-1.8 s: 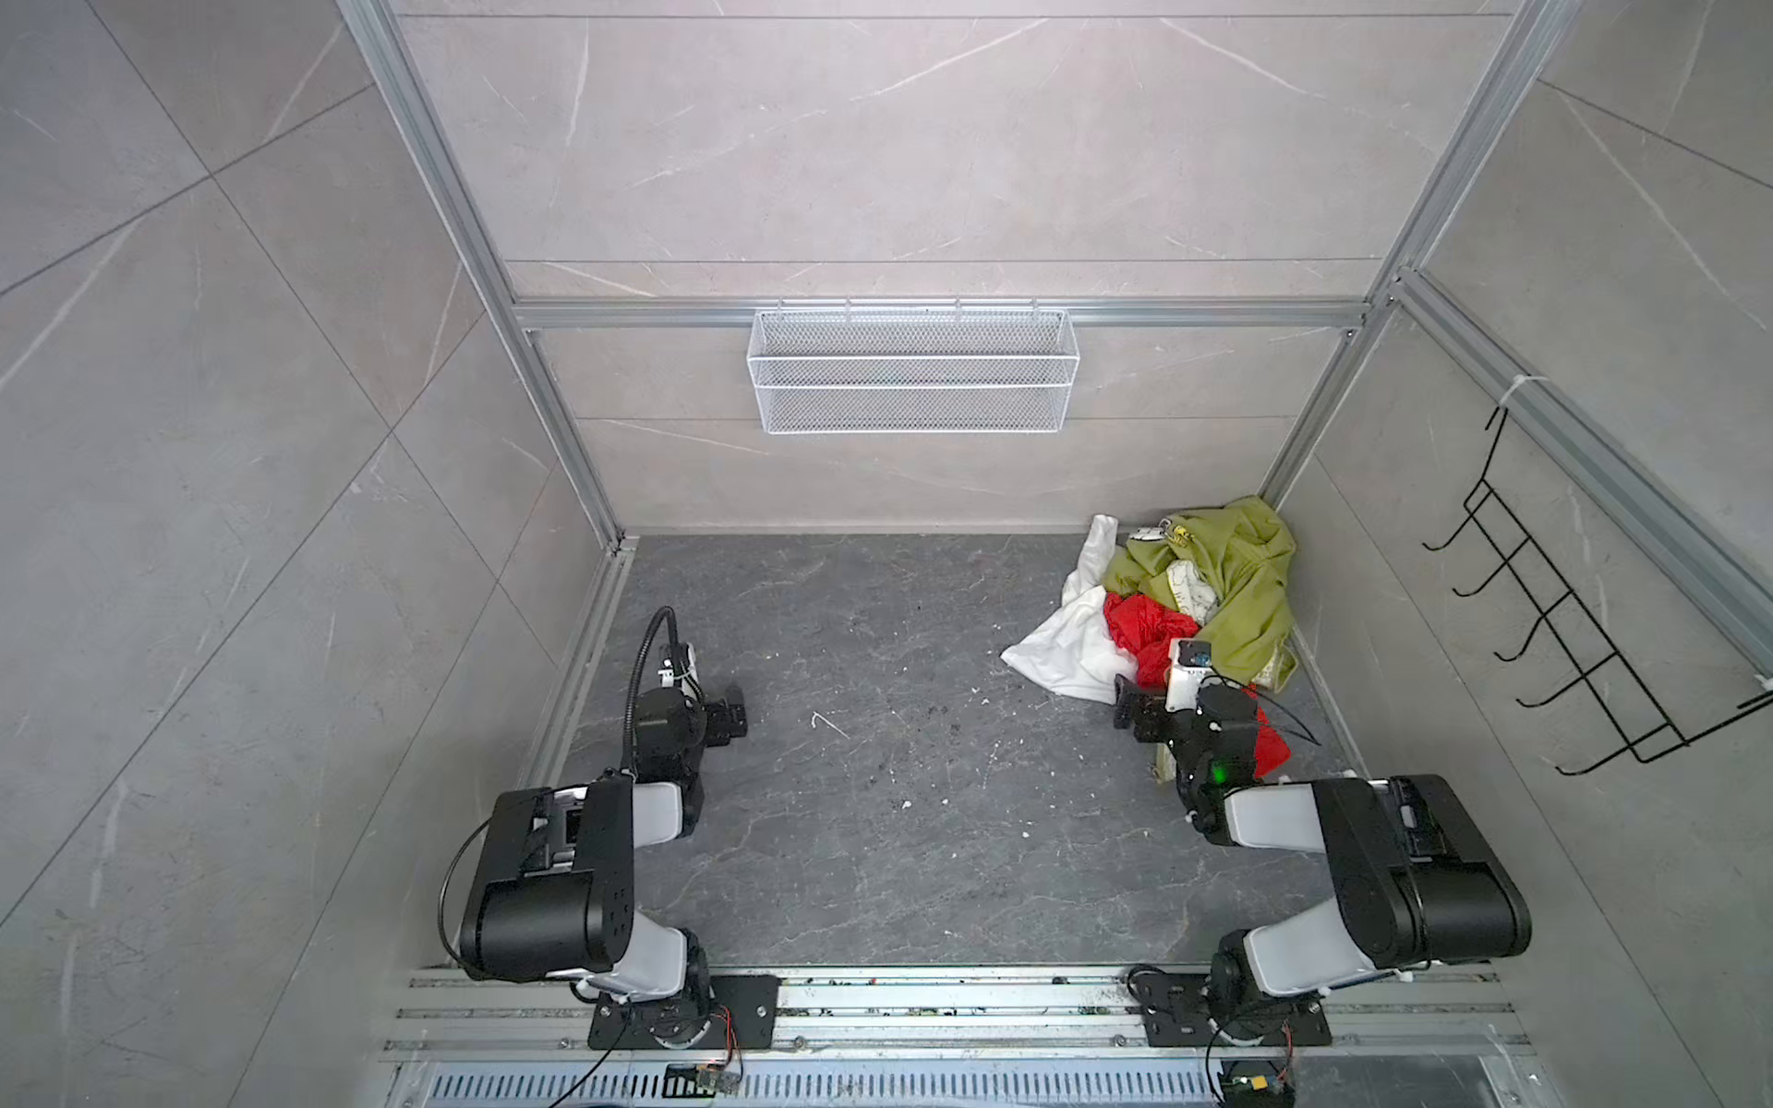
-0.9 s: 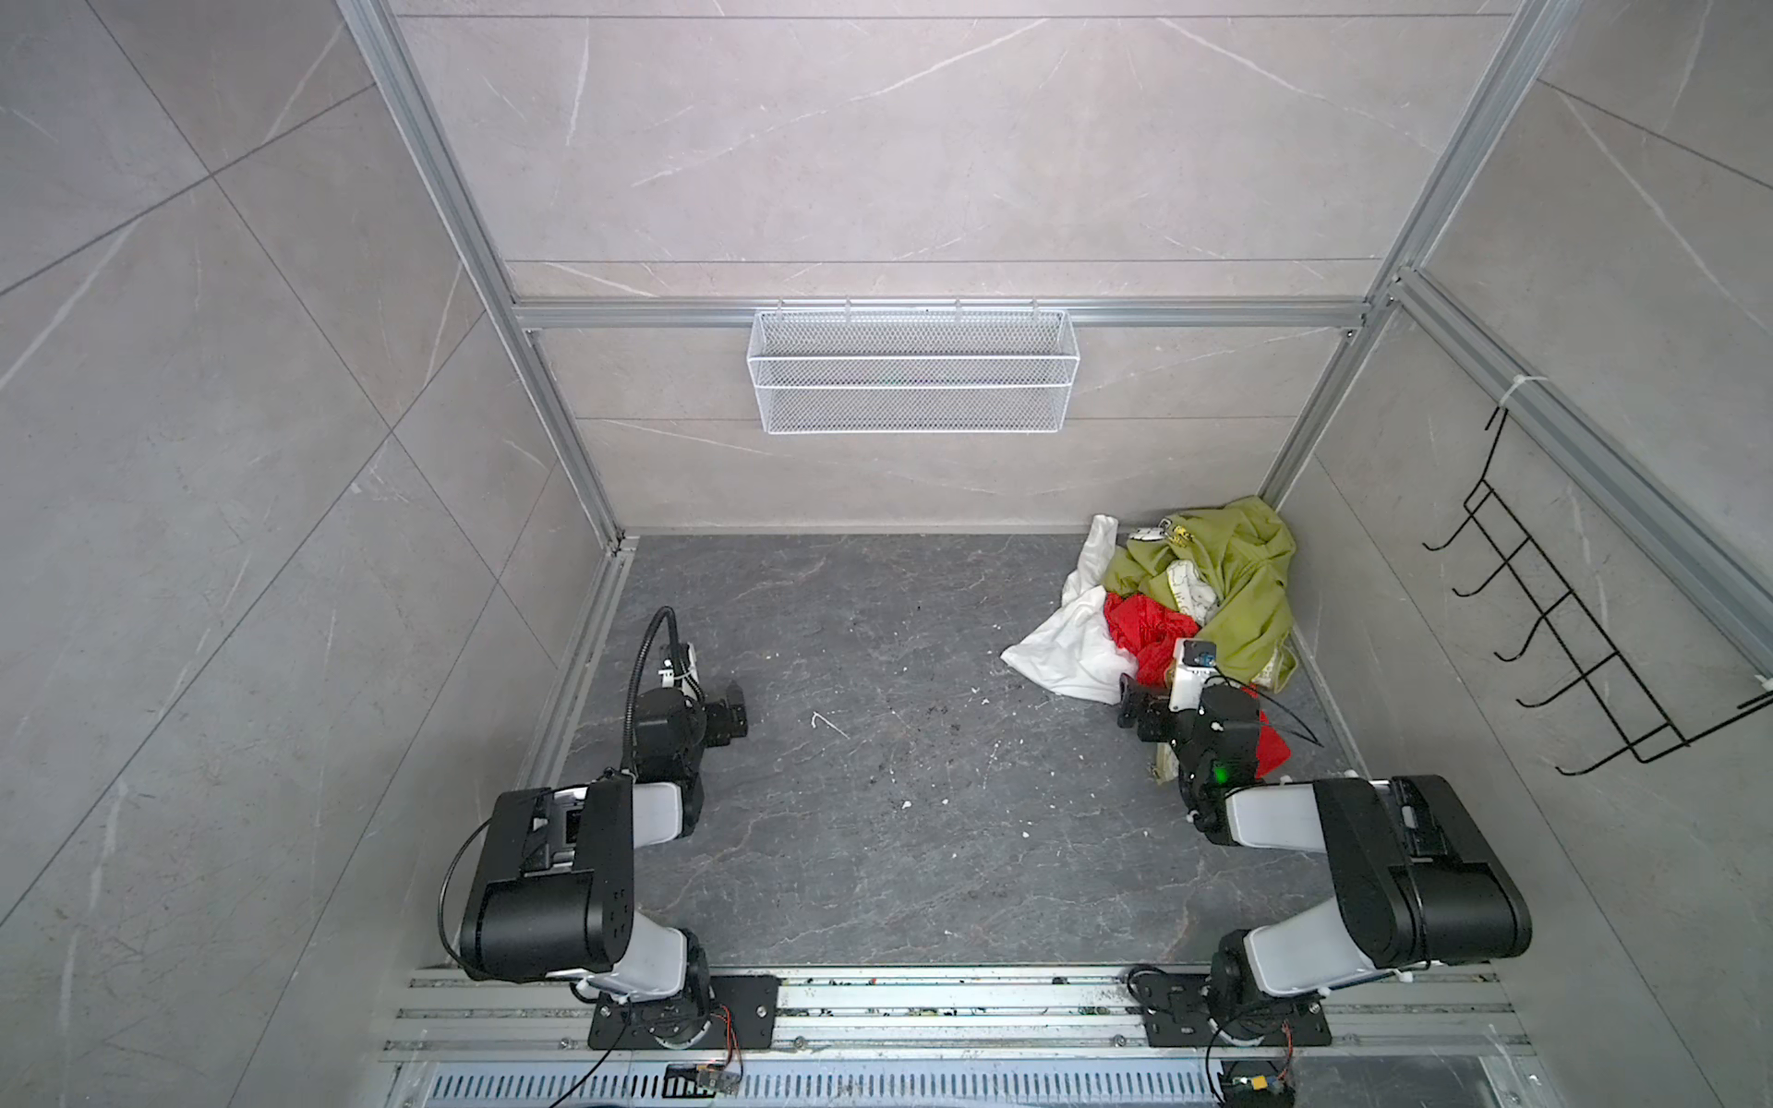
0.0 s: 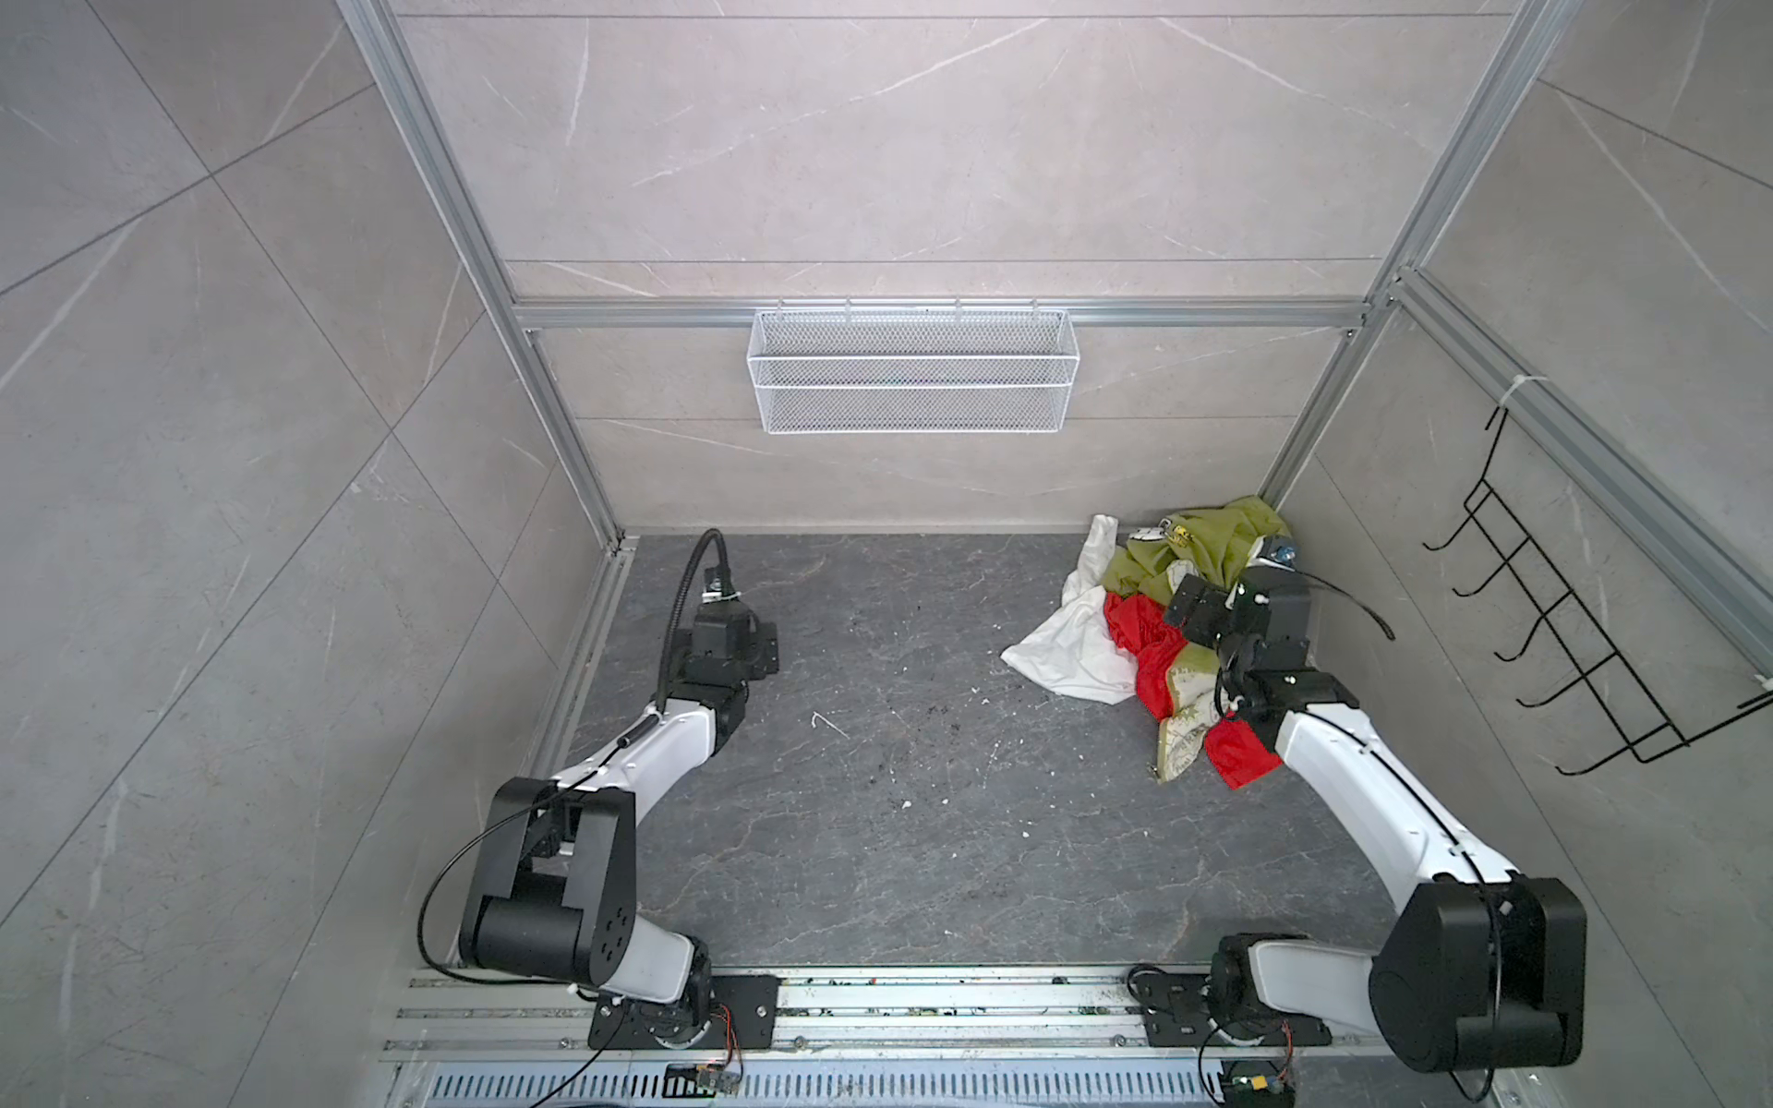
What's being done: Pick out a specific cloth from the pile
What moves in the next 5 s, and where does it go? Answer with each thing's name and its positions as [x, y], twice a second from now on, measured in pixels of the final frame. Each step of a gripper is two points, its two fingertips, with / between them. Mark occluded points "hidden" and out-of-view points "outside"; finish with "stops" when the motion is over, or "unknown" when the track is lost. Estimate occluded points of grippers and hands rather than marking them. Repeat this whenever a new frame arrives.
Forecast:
robot's left gripper: [695, 636]/[759, 632] [843, 644]/[892, 649] [936, 650]/[977, 657] [963, 657]/[1004, 665] [971, 659]/[1013, 667] [976, 661]/[1018, 670] [977, 665]/[1019, 674] [980, 665]/[1022, 674] stops
robot's right gripper: [1183, 584]/[1254, 610] [1148, 608]/[1216, 626] [1158, 615]/[1207, 622] [1162, 602]/[1205, 607] [1158, 609]/[1196, 613] [1167, 616]/[1181, 617] [1176, 611]/[1178, 612] [1168, 594]/[1171, 595] [1170, 582]/[1172, 582] stops

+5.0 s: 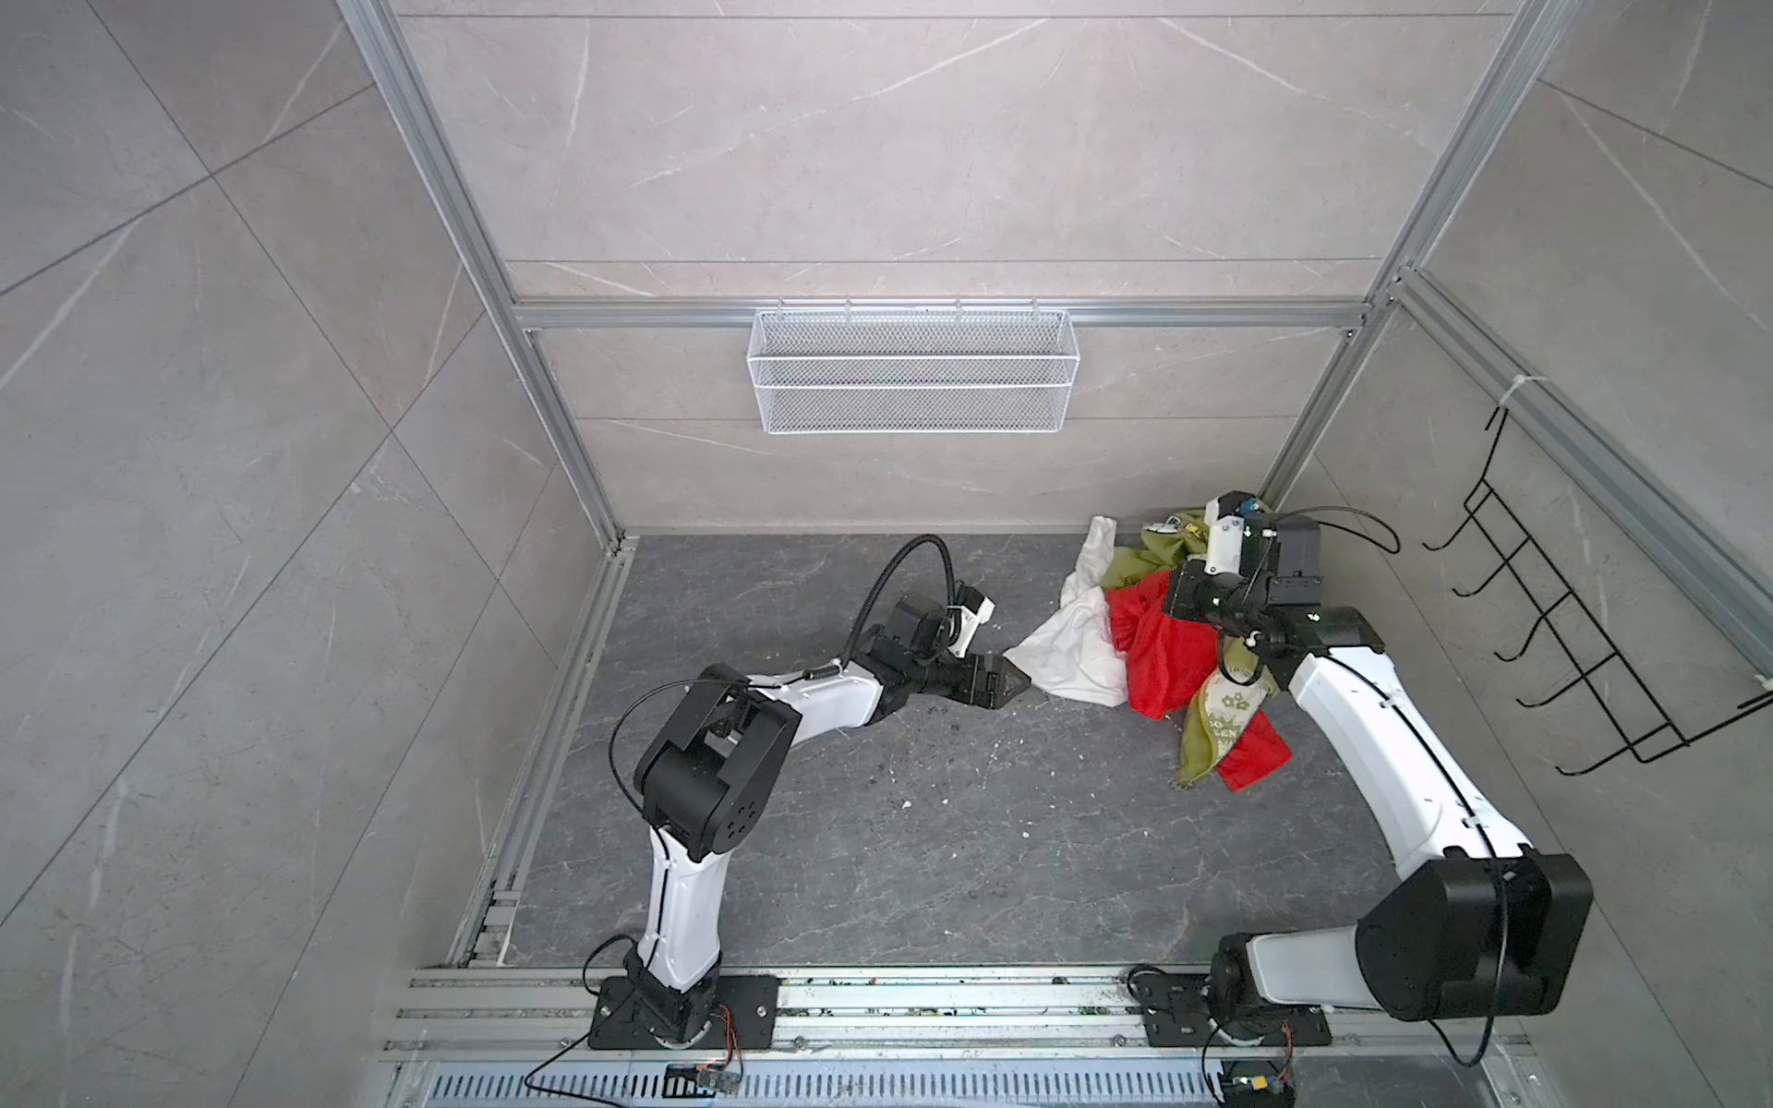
robot's left gripper: [989, 672]/[1030, 685] [995, 674]/[1037, 690] [1039, 657]/[1075, 691] [1093, 604]/[1121, 653] [1104, 595]/[1127, 644] [1119, 593]/[1139, 640] [1134, 594]/[1151, 640] [1141, 606]/[1158, 648] [1141, 621]/[1152, 646] [1148, 627]/[1150, 630] [1151, 625]/[1152, 627]

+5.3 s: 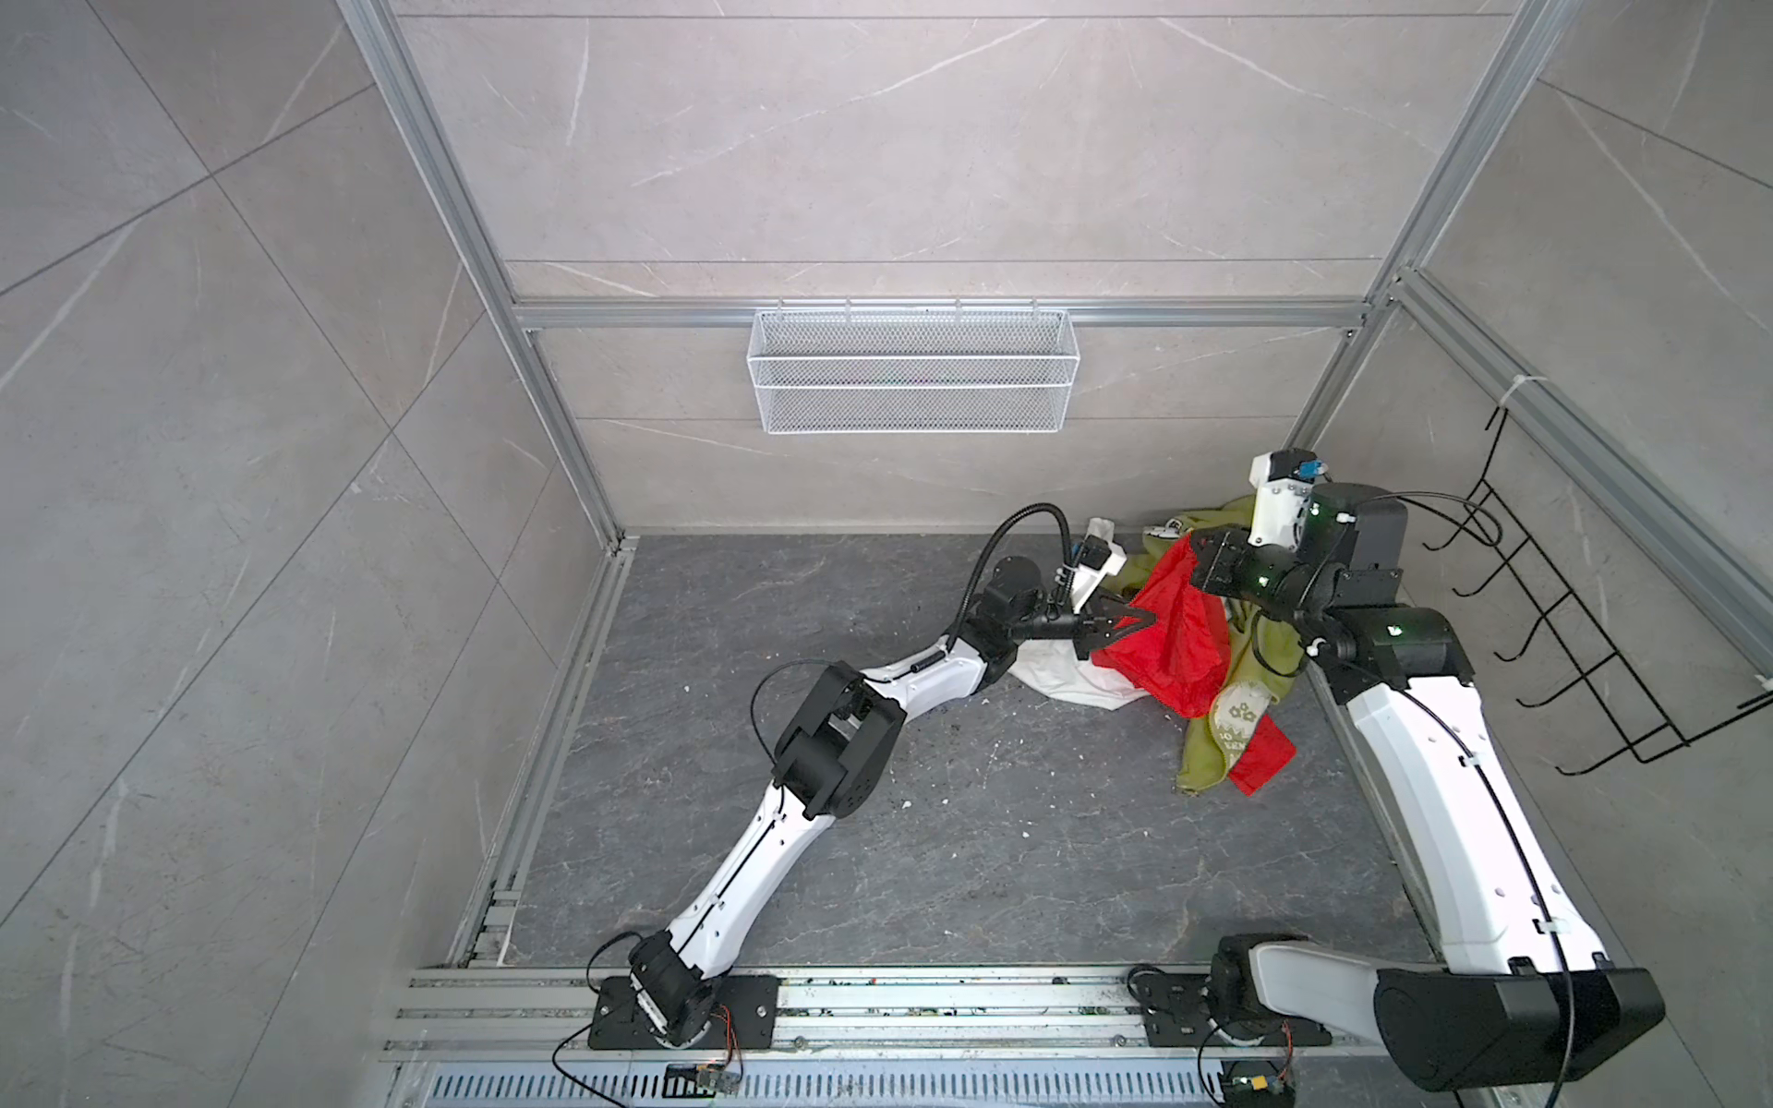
red cloth: [1188, 651] [1188, 646] [1185, 637] [1182, 634] [1171, 634] [1156, 630] [1144, 631] [1131, 636] [1096, 653] [1018, 702] [968, 744]
robot's left gripper: [1155, 615]/[1156, 618] [1158, 609]/[1159, 611] [1167, 593]/[1168, 596] [1176, 576]/[1177, 579] [1173, 572]/[1173, 576] [1162, 569]/[1164, 574] [1157, 559]/[1158, 564] [1139, 566]/[1141, 571] [1104, 582]/[1105, 587] [1028, 608]/[1030, 614] [976, 655]/[978, 661]
robot's right gripper: [1193, 536]/[1196, 537] [1203, 522]/[1205, 523] [1219, 499]/[1221, 499] [1238, 473]/[1241, 473] [1234, 458]/[1236, 459] [1206, 451]/[1208, 451] [1174, 426]/[1177, 426] [1132, 431]/[1134, 431] [1053, 452]/[1055, 451] [921, 492]/[924, 491] [873, 551]/[875, 550]

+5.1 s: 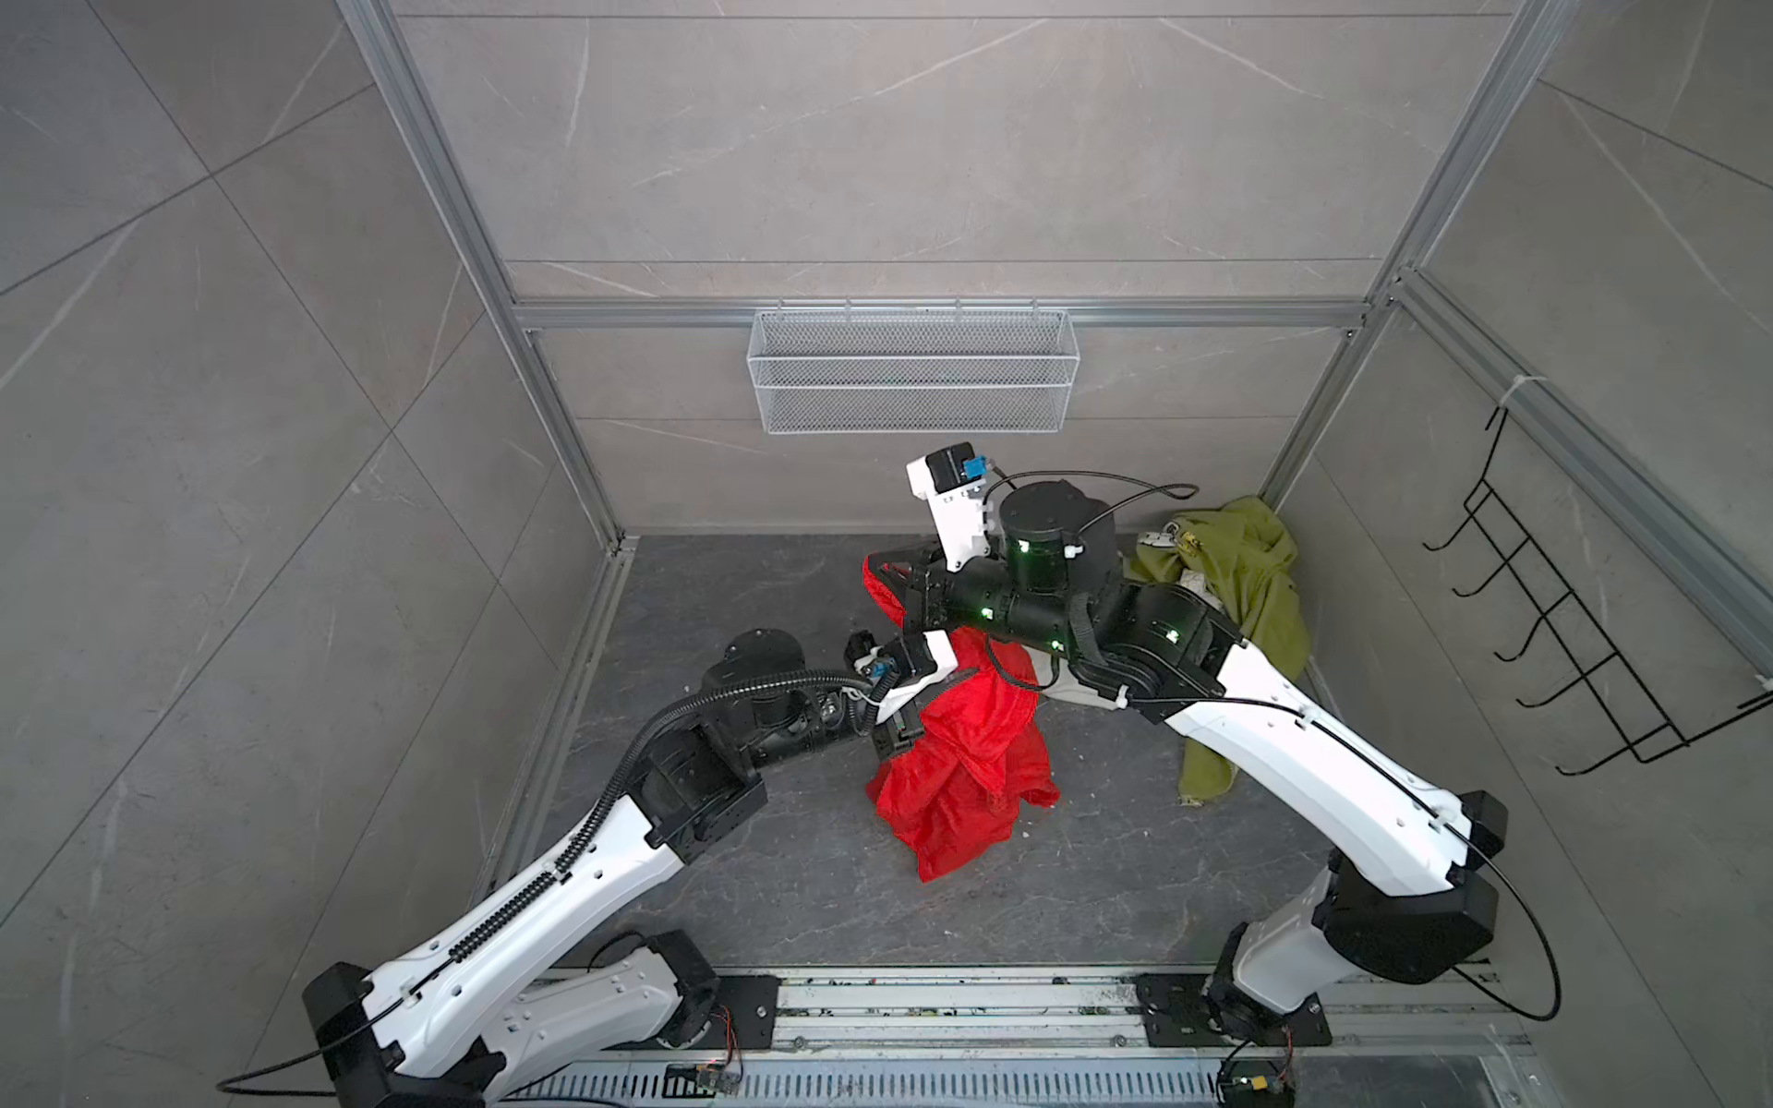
red cloth: [961, 751] [942, 762] [939, 773] [935, 783] [930, 794] [924, 804] stops
robot's left gripper: [973, 663]/[975, 669] [953, 707]/[955, 711] [924, 740]/[926, 744] [911, 761]/[913, 764] [892, 771]/[895, 773] [873, 780]/[876, 781] [873, 778]/[876, 780] [878, 781]/[881, 782] [867, 780]/[883, 788] [839, 740]/[902, 771] [730, 705]/[801, 714]
robot's right gripper: [871, 562]/[874, 561] [898, 581]/[901, 581] [903, 608]/[905, 608] [923, 635]/[925, 635] [938, 653]/[940, 653] [959, 686]/[961, 686] [970, 702]/[972, 702] [990, 732]/[991, 732] [985, 717]/[999, 718] [980, 681]/[1011, 683] [1044, 669]/[1103, 657]

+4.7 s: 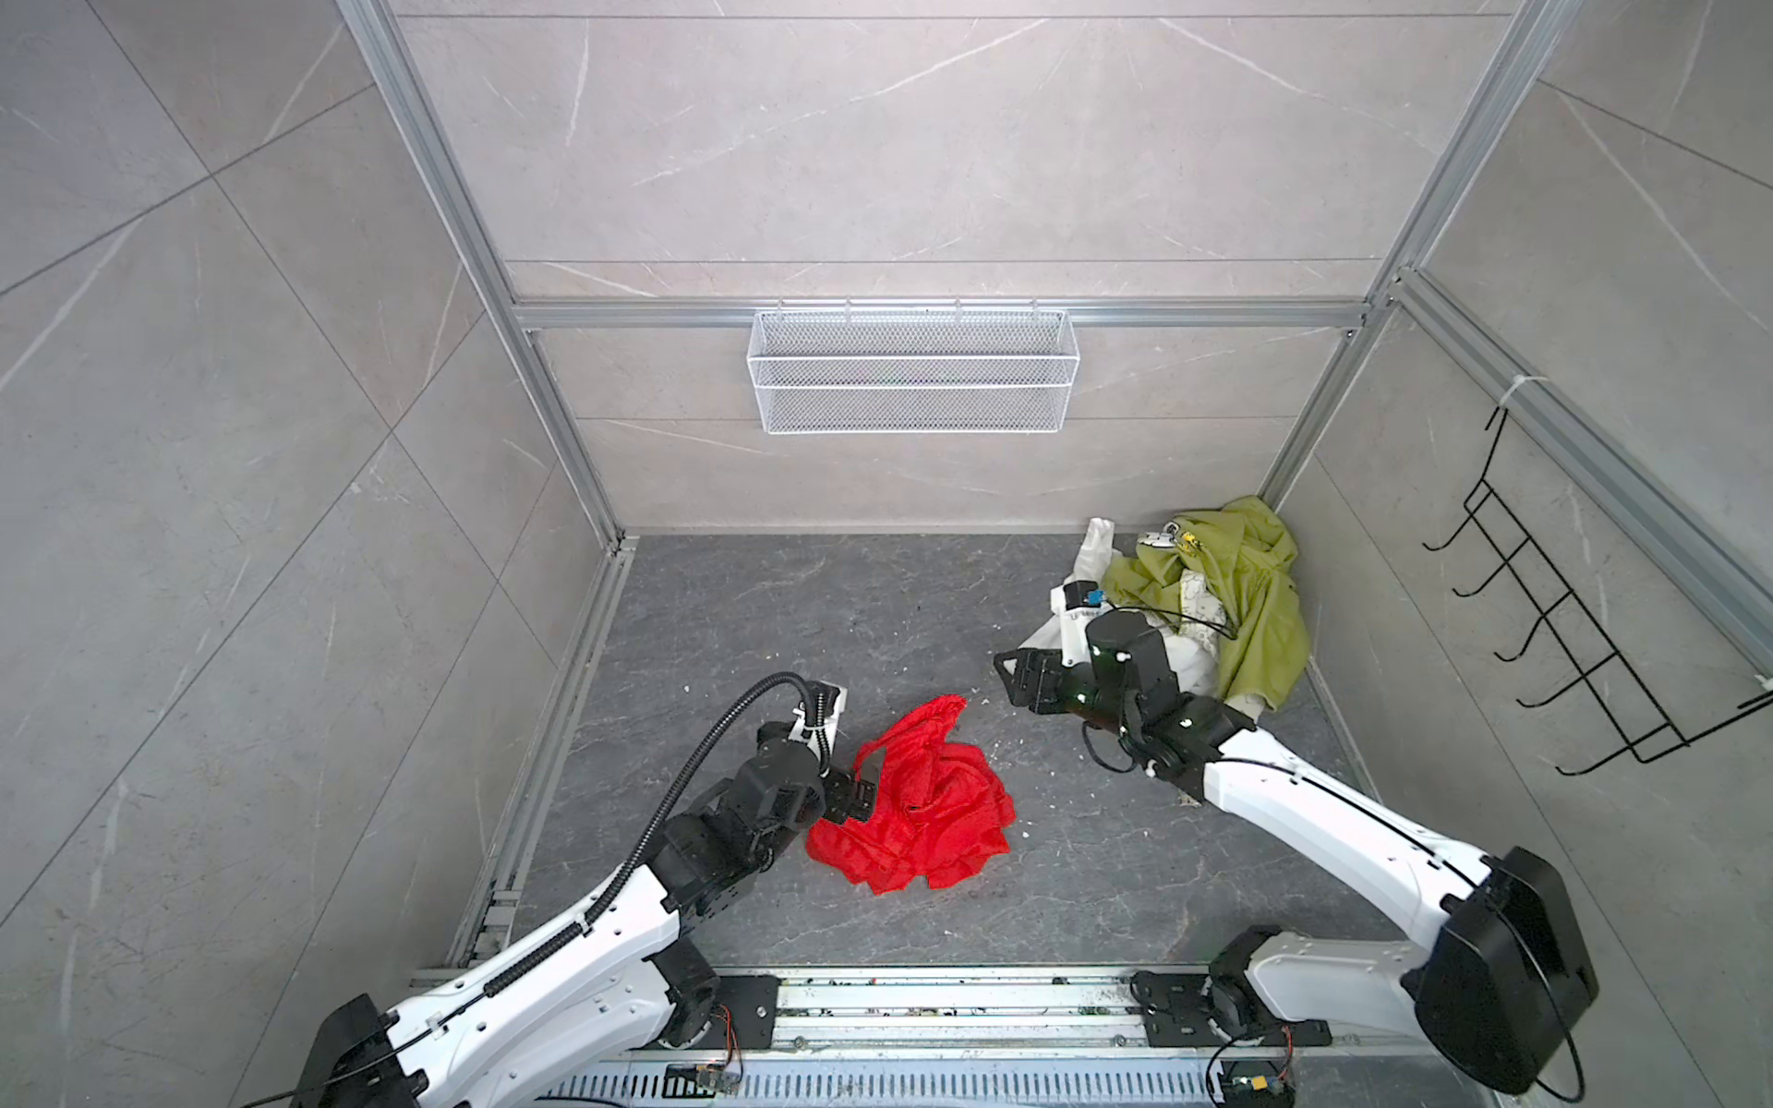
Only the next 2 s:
robot's left gripper: [809, 724]/[878, 749] [670, 716]/[741, 714] [674, 709]/[737, 709] [677, 698]/[737, 697] [668, 693]/[727, 688]
robot's right gripper: [997, 660]/[1041, 659] [1074, 682]/[1138, 670] [1105, 705]/[1170, 699] [1118, 684]/[1182, 681] [1128, 685]/[1186, 684]

